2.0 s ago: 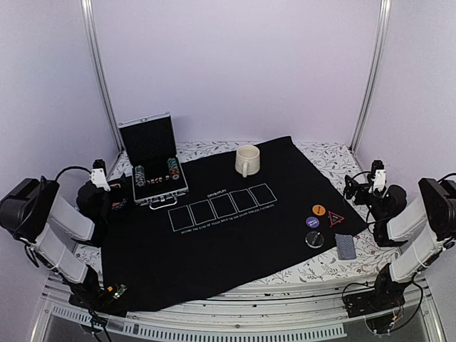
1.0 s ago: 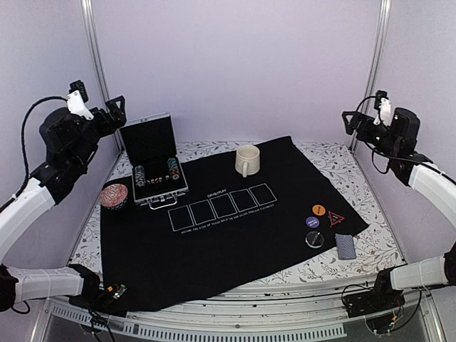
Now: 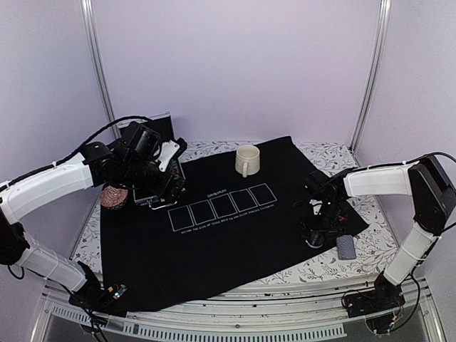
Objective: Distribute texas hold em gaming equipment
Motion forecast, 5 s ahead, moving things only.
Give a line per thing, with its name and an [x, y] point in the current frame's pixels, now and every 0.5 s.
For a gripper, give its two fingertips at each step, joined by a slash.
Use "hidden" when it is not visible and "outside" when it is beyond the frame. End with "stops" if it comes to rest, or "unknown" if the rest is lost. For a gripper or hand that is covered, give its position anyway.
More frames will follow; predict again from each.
black round dealer button: [314, 239] [312, 240] [303, 226] [277, 196] [255, 232] [250, 247] [247, 256] stops
robot's left gripper: [166, 175]/[189, 192] [164, 176]/[186, 193] [164, 175]/[187, 192] [170, 184]/[193, 197] [164, 186]/[186, 195] [162, 187]/[184, 196] [160, 175]/[184, 182] [161, 166]/[186, 172] [160, 167]/[184, 173] [160, 167]/[184, 173] [158, 171]/[183, 178]
robot's right gripper: [301, 240]/[327, 239] [304, 242]/[320, 240] [297, 229]/[314, 227] [271, 188]/[287, 186] [244, 241]/[260, 235] [236, 260]/[258, 252] [269, 214]/[297, 211] [304, 203]/[328, 202] [301, 222]/[322, 220] [304, 225]/[321, 222] [308, 224]/[319, 221]

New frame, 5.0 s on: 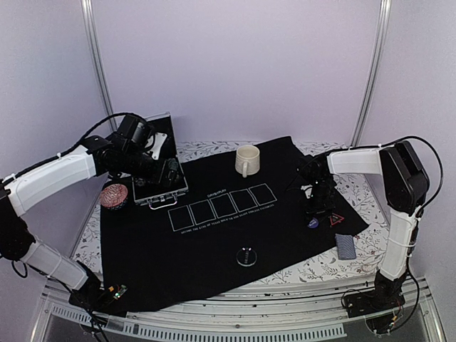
purple small blind button: [313, 222] [314, 222] [343, 210] [346, 212] [346, 212] [347, 213] [347, 213] [347, 212] [348, 211] [351, 200] [352, 201]
robot's right gripper: [308, 224]/[319, 221] [309, 223]/[320, 221] [297, 189]/[306, 187] [321, 189]/[338, 190] [341, 204]/[358, 208] [341, 209]/[355, 211] [340, 211]/[354, 214] [341, 214]/[355, 216] [343, 212]/[354, 214] [343, 207]/[357, 209] [347, 198]/[366, 203]

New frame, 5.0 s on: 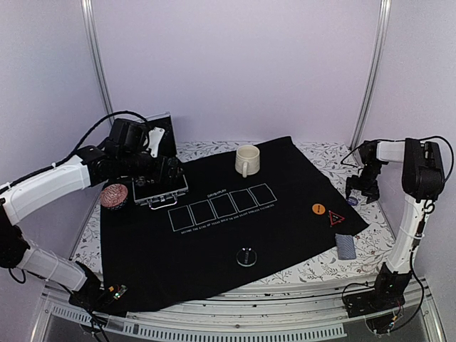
purple small blind button: [352, 201] [355, 200] [356, 200] [354, 200] [350, 199] [316, 188] [300, 187] [296, 188] stops
robot's left gripper: [162, 162]/[186, 170] [162, 157]/[186, 165] [156, 152]/[180, 159] [151, 149]/[176, 157] [151, 149]/[176, 157] [150, 149]/[175, 156] [150, 150]/[175, 158] [152, 153]/[176, 161] [155, 155]/[179, 163] stops
robot's right gripper: [346, 197]/[366, 202] [348, 199]/[360, 202] [348, 199]/[360, 202] [350, 199]/[359, 202] [347, 197]/[357, 199] [320, 178]/[329, 179] [293, 187]/[303, 187] [289, 187]/[311, 186] [305, 215]/[328, 213] [313, 210]/[329, 209] [315, 211]/[327, 210]

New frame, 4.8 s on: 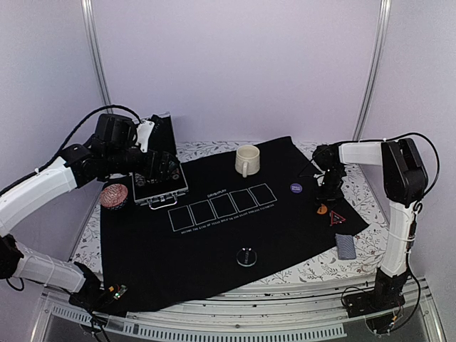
orange big blind button: [321, 209] [314, 202] [272, 194] [204, 188] [198, 190] stops
robot's left gripper: [155, 156]/[179, 164] [155, 156]/[179, 164] [179, 164]/[200, 167] [203, 156]/[213, 153] [179, 167]/[193, 166] [169, 165]/[185, 167] [169, 175]/[186, 179] [166, 187]/[184, 190] [157, 167]/[175, 166] [133, 147]/[150, 147] [132, 170]/[144, 179]
robot's right gripper: [315, 211]/[327, 210] [313, 209]/[324, 208] [287, 188]/[298, 186] [241, 170]/[251, 163] [244, 167]/[255, 160] [281, 162]/[297, 159] [308, 180]/[334, 179] [318, 201]/[345, 201] [310, 197]/[336, 197] [302, 194]/[326, 189] [298, 193]/[321, 187]

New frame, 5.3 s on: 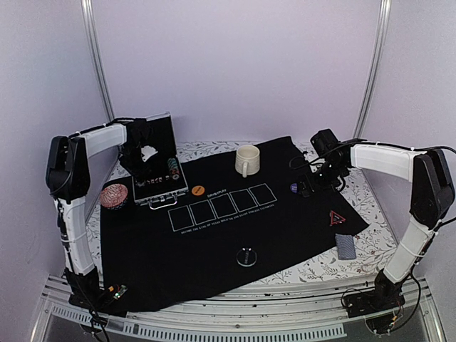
robot's left gripper: [131, 172]/[141, 182] [134, 175]/[142, 183] [135, 179]/[142, 187] [135, 179]/[143, 187] [136, 175]/[144, 183] [136, 179]/[144, 186] [135, 178]/[143, 186] [136, 179]/[144, 186] [136, 181]/[144, 188] [136, 178]/[145, 185] [137, 181]/[145, 188]

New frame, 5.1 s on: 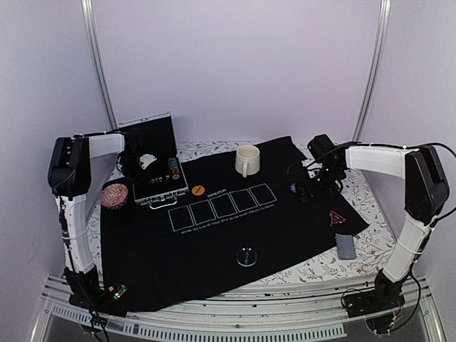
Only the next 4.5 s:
aluminum poker chip case: [153, 161] [155, 161] [159, 159] [161, 157] [164, 156] stops
small stack of poker chips: hidden hidden hidden hidden hidden [150, 176] [162, 176] [205, 209] [205, 241] hidden
robot's left gripper: [137, 181]/[146, 188] [136, 177]/[145, 185] [141, 177]/[148, 184] [145, 177]/[152, 183] [148, 175]/[152, 178] [150, 172]/[153, 174] [156, 165]/[161, 167] [205, 216]/[209, 216] [201, 249]/[205, 246] [212, 262]/[215, 259]
robot's right gripper: [298, 200]/[320, 193] [298, 201]/[319, 194] [298, 203]/[319, 195] [297, 204]/[319, 196] [297, 207]/[319, 199] [297, 206]/[319, 198] [296, 198]/[318, 190] [257, 206]/[278, 186] [209, 257]/[225, 230] [212, 266]/[227, 241]

